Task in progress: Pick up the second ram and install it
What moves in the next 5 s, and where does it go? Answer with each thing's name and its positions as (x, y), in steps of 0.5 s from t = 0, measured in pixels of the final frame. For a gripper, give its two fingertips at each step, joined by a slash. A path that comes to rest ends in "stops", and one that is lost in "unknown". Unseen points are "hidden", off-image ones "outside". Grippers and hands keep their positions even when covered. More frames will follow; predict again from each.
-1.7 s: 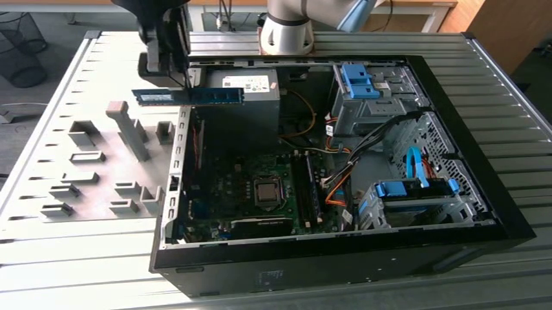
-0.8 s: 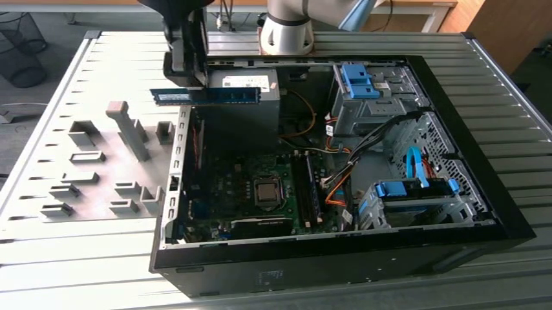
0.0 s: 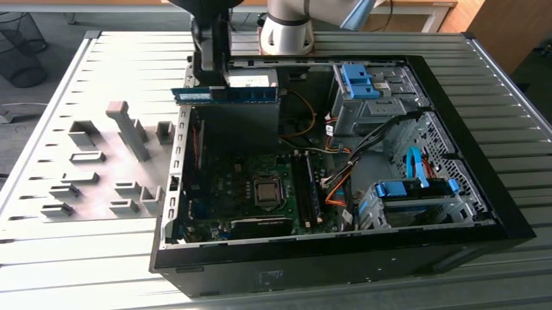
blue RAM stick: (224, 95) (238, 95) (251, 94) (265, 94) (278, 94) (292, 94) (303, 94) (308, 94) stops
gripper: (218, 105)/(218, 108) (232, 105)/(232, 107) (246, 104)/(246, 106) (260, 103)/(260, 106) (273, 103)/(273, 105) (285, 102)/(286, 104) (297, 101)/(297, 104) (301, 101)/(302, 103) stops

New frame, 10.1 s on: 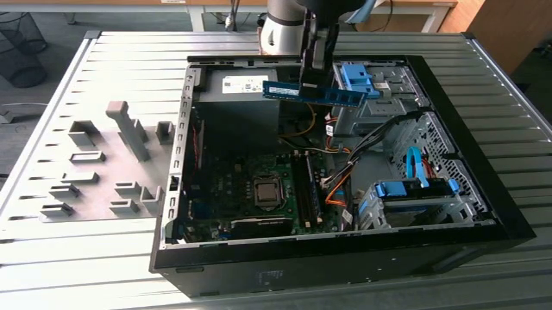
blue RAM stick: (314, 94) (314, 94) (314, 95) (314, 96) (314, 98) (314, 99) (314, 100) (313, 102) (313, 104) (313, 106) (312, 108)

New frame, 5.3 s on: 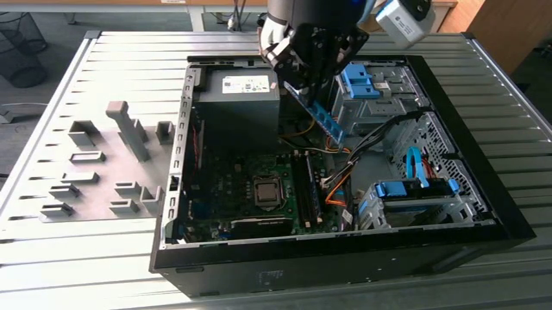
blue RAM stick: (312, 109) (312, 111) (311, 112) (311, 114) (310, 115) (310, 116) (309, 116) (309, 117) (309, 118) (309, 121) (308, 125)

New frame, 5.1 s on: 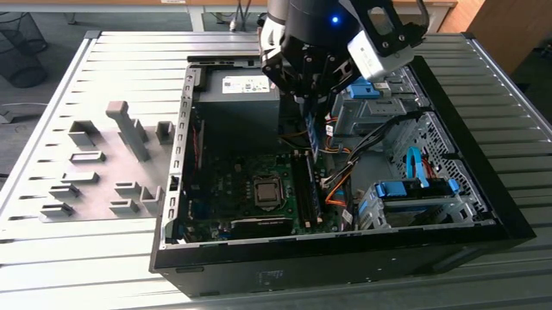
blue RAM stick: (308, 126) (307, 130) (307, 135) (306, 139) (305, 142) (305, 142) (305, 142) (306, 143) (308, 144) (310, 145) (310, 148)
gripper: (309, 120)/(307, 120) (309, 124)/(306, 124) (308, 128)/(305, 129) (307, 132)/(305, 132) (307, 135)/(304, 135) (307, 135)/(304, 135) (307, 135)/(304, 135) (307, 135)/(304, 135) (307, 135)/(304, 135) (310, 136)/(307, 136) (311, 140)/(309, 140)

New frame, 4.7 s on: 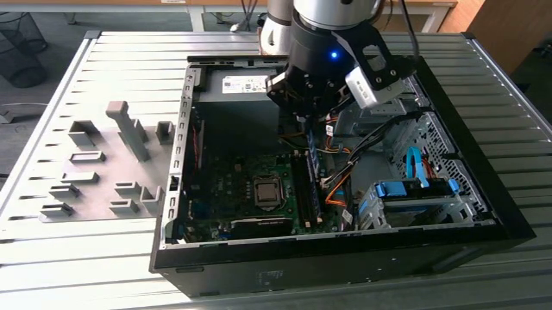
blue RAM stick: (310, 146) (310, 150) (310, 156) (310, 161) (309, 163) (309, 165) (309, 167) (309, 169) (309, 172) (309, 177) (310, 180)
gripper: (311, 137)/(308, 137) (311, 141)/(308, 142) (310, 146)/(308, 146) (310, 151)/(307, 151) (309, 155)/(307, 155) (309, 157)/(306, 157) (309, 157)/(306, 158) (309, 157)/(306, 158) (309, 159)/(306, 159) (309, 164)/(306, 164) (309, 168)/(306, 168)

